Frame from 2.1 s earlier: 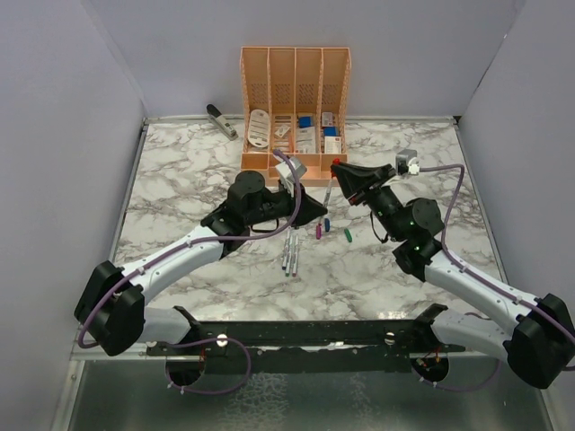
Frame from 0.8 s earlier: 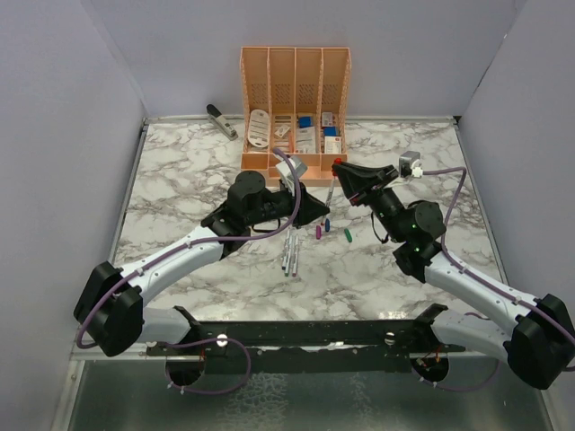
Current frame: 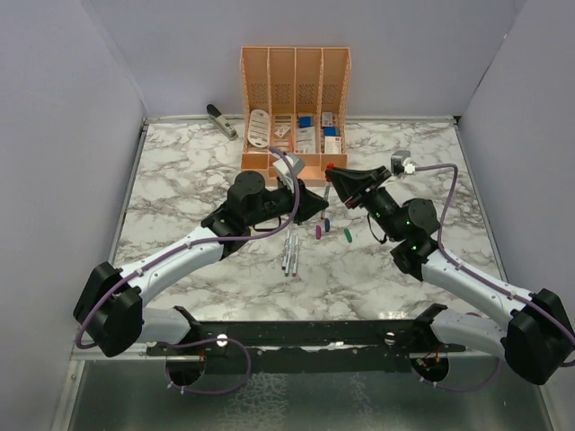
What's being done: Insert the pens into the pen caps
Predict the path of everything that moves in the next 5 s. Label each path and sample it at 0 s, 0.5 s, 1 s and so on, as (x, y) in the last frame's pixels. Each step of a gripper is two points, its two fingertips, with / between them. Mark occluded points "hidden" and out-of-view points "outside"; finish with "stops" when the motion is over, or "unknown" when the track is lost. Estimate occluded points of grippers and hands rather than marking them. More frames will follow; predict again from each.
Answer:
white pen with red tip: (326, 197) (326, 189) (323, 185) (317, 183) (304, 188) (274, 212) (260, 213) stops
red pen cap: (330, 171) (329, 164) (328, 161) (321, 160) (305, 164) (278, 190) hidden hidden hidden hidden hidden
robot's left gripper: (325, 199)/(327, 201) (326, 188)/(328, 189) (322, 185)/(324, 187) (318, 184)/(320, 185) (303, 192)/(305, 193) (274, 216)/(276, 217) (260, 217)/(263, 217) (256, 216)/(259, 216) (257, 216)/(260, 216) (257, 214)/(263, 214) (259, 207)/(265, 207)
robot's right gripper: (327, 171)/(329, 169) (326, 163)/(328, 162) (324, 163)/(326, 162) (320, 162)/(323, 160) (313, 160)/(326, 153) (327, 159)/(342, 154) (330, 172)/(344, 168) (331, 176)/(343, 173) stops

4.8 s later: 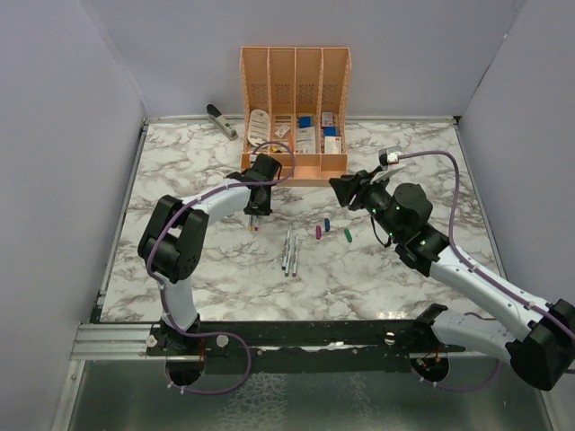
robot's left gripper: (257, 213)/(263, 213) (265, 216)/(271, 216) (277, 244)/(283, 246) (276, 250)/(285, 252) (276, 252)/(284, 254) (278, 252)/(286, 254) (278, 251)/(287, 254) (279, 252)/(287, 255) (281, 249)/(289, 251) (280, 246)/(288, 249) (277, 244)/(284, 247)
robot's right gripper: (331, 178)/(341, 176) (332, 183)/(357, 183) (334, 190)/(360, 191) (335, 192)/(361, 193) stops

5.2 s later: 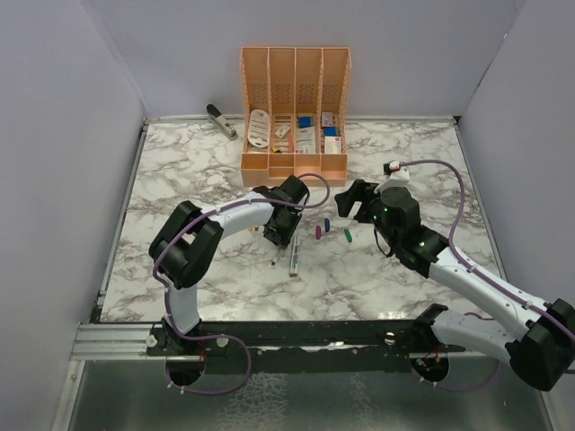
white pen with blue tip: (280, 246) (280, 246) (279, 246) (278, 245) (275, 242) (270, 231) (269, 222) (272, 219) stops
robot's left gripper: (277, 244)/(284, 247) (277, 245)/(283, 248) (277, 249)/(281, 251) (279, 249)/(281, 250) (274, 245)/(276, 246) (269, 227)/(271, 228) (269, 217)/(271, 218) stops
robot's right gripper: (337, 195)/(362, 197) (337, 196)/(362, 198) (338, 196)/(363, 198) (339, 195)/(365, 198) (339, 206)/(359, 208) (334, 216)/(348, 216) (324, 218)/(335, 217) (320, 216)/(329, 216) (325, 224)/(332, 224) stops

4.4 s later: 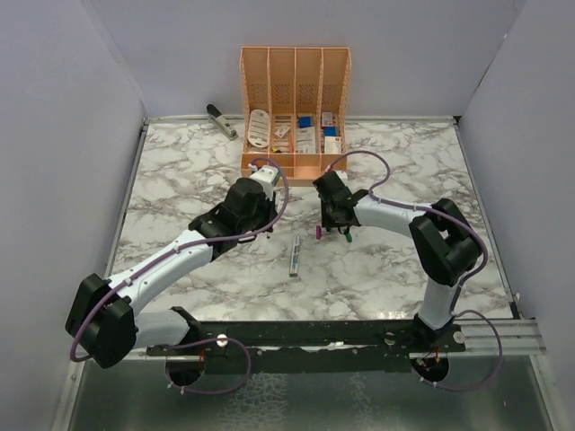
white pen with blue tip: (272, 216) (273, 215) (273, 213) (286, 207) (308, 204) (316, 202) (317, 202) (317, 203) (317, 203) (316, 199) (317, 194)
blue pen cap: (327, 224) hidden hidden hidden (333, 155) (327, 161) (325, 165) (325, 168) (324, 170) (321, 171) (319, 170)
robot's left gripper: (274, 214)/(276, 215) (271, 213)/(273, 214) (272, 213)/(274, 214) (286, 205)/(288, 205) (311, 202)/(312, 204) (317, 201)/(318, 202) (318, 202)/(320, 203) (319, 202)/(320, 204) (319, 201)/(320, 203) (318, 198)/(319, 199) (317, 190)/(319, 191)
robot's right gripper: (324, 224)/(330, 223) (325, 225)/(330, 224) (328, 222)/(330, 222) (333, 163)/(335, 163) (334, 154)/(335, 153) (328, 157)/(329, 156) (326, 162)/(327, 161) (325, 165)/(326, 164) (324, 166)/(325, 165) (321, 169)/(322, 168) (318, 170)/(319, 169)

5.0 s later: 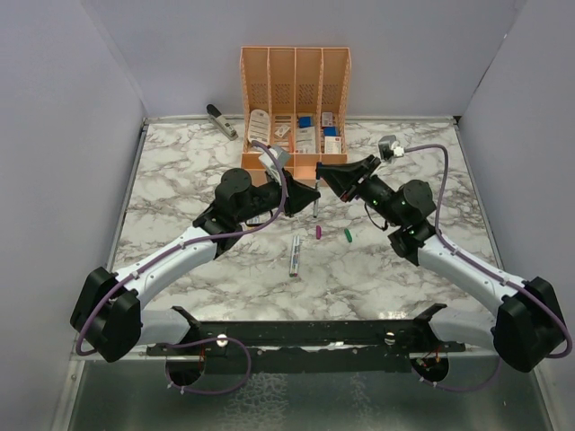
white pen with blue tip: (317, 194) (311, 192) (305, 191) (300, 188) (290, 191) (277, 210) (273, 213) (267, 211) stops
blue pen cap: (319, 170) (312, 169) (305, 168) (302, 166) (293, 166) (279, 189) hidden hidden hidden hidden hidden
robot's left gripper: (317, 189)/(318, 190) (312, 188)/(314, 189) (304, 186)/(306, 187) (300, 182)/(302, 183) (291, 186)/(293, 187) (277, 208)/(279, 208) (273, 211)/(276, 211) (263, 210)/(265, 210) (262, 210)/(265, 210) (261, 211)/(267, 212) (267, 191)/(273, 191)
robot's right gripper: (317, 169)/(319, 168) (311, 171)/(312, 170) (303, 172)/(304, 171) (302, 169)/(303, 169) (294, 178)/(300, 175) (312, 166)/(320, 162) (320, 188)/(328, 185) (322, 193)/(330, 191) stops

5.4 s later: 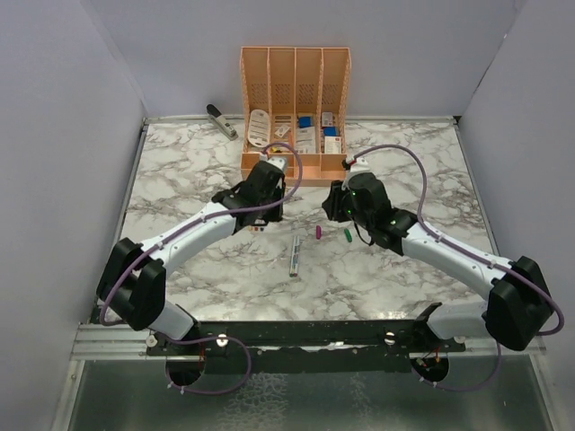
white pen with magenta tip: (296, 256) (296, 256) (296, 256) (296, 256) (296, 256) (300, 256) (311, 256) (317, 256) stops
robot's left gripper: (275, 211)/(281, 212) (283, 242)/(290, 244) (284, 256)/(292, 259) (290, 254)/(298, 256) (288, 255)/(295, 257) (289, 255)/(296, 258) (289, 253)/(296, 256) (285, 252)/(292, 255) stops
robot's right gripper: (323, 204)/(330, 203) (327, 218)/(333, 217) (328, 221)/(335, 221) (330, 218)/(337, 218) (331, 219)/(338, 218) (331, 219)/(338, 218) (333, 218)/(340, 218) (344, 210)/(350, 210) (350, 209)/(357, 210) (352, 209)/(360, 209) (354, 206)/(361, 206)

